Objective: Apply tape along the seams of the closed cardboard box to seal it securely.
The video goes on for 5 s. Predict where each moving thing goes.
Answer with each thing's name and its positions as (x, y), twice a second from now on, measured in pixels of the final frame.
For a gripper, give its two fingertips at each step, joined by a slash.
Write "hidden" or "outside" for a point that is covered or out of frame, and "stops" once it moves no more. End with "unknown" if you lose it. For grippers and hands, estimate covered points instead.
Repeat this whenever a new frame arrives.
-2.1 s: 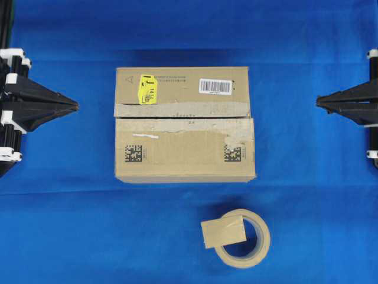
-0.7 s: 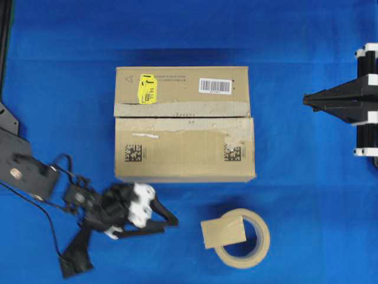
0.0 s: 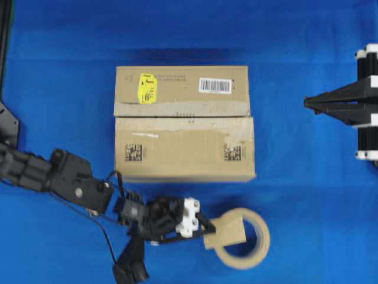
strip of tan tape: (224, 231) (226, 231) (221, 231) (201, 202) (190, 154) (187, 124) (186, 119) (184, 119) (182, 119) stops
robot's left gripper: (218, 235)/(199, 241) (211, 239)/(208, 239) (205, 239)/(204, 239) (183, 218)/(182, 218) (184, 164)/(183, 164) (186, 119)/(185, 120) (178, 123)/(177, 124) (165, 125)/(164, 126) stops
robot's right gripper: (317, 112)/(315, 98) (317, 113)/(315, 99) (316, 113)/(314, 99) (316, 113)/(315, 98) (317, 111)/(316, 96) (317, 111)/(316, 96) (312, 113)/(311, 98) (305, 115)/(303, 100) (274, 113)/(273, 99) (226, 115)/(226, 83) (206, 120)/(207, 92)

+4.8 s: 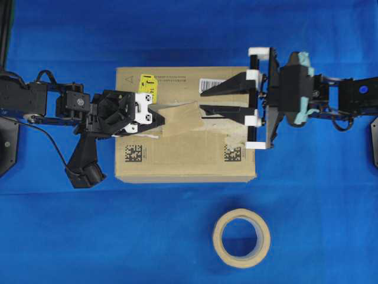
robot's left gripper: (165, 125)/(164, 125) (165, 125)/(164, 125) (165, 124)/(164, 125) (167, 118)/(164, 119) (171, 114)/(154, 123) (170, 112)/(153, 121) (163, 111)/(147, 120) (156, 113)/(145, 129) (159, 114)/(158, 121) (184, 111)/(184, 113) (176, 109)/(176, 111)
robot's right gripper: (210, 115)/(211, 86) (200, 124)/(201, 98) (199, 129)/(201, 104) (200, 130)/(201, 105) (200, 129)/(202, 105) (202, 130)/(203, 106) (202, 130)/(204, 106) (205, 128)/(206, 104) (205, 102)/(206, 84) (183, 105)/(184, 93) (177, 116)/(178, 106)

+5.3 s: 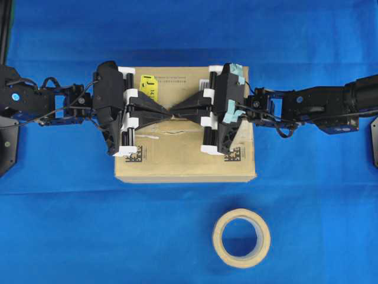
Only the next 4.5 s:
robot's left gripper: (169, 110)/(169, 112) (154, 111)/(154, 114) (153, 106)/(153, 108) (180, 116)/(180, 118) (176, 123)/(176, 125) (168, 129)/(168, 131) (159, 130)/(159, 132) (149, 130)/(149, 132) (119, 120)/(119, 122) (78, 120)/(78, 123)
robot's right gripper: (180, 120)/(181, 111) (200, 124)/(201, 115) (208, 119)/(210, 109) (187, 111)/(189, 101) (175, 118)/(177, 108) (178, 126)/(180, 116) (198, 136)/(200, 126) (214, 136)/(215, 126) (241, 123)/(242, 111) (295, 127)/(295, 115)

